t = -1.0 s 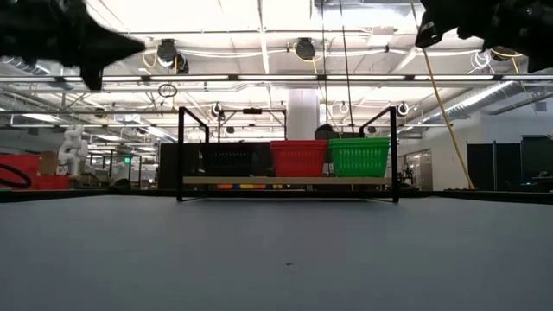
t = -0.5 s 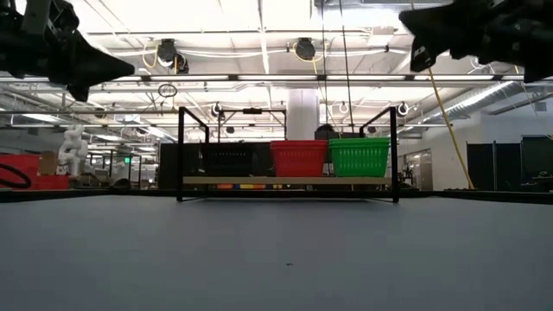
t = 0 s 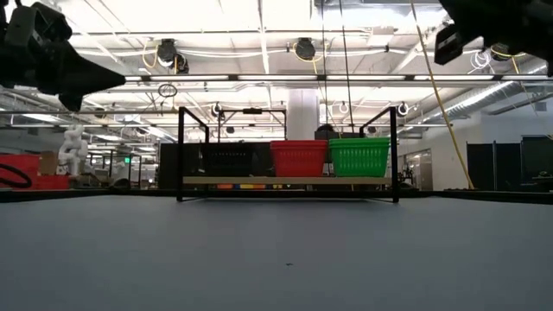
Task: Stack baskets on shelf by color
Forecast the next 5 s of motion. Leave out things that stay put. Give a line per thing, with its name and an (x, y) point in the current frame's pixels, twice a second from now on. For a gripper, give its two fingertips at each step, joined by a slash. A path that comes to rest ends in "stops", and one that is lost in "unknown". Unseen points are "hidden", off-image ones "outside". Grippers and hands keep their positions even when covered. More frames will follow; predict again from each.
robot's right gripper: outside (452, 10)/(452, 10) (450, 36)/(450, 36) stops

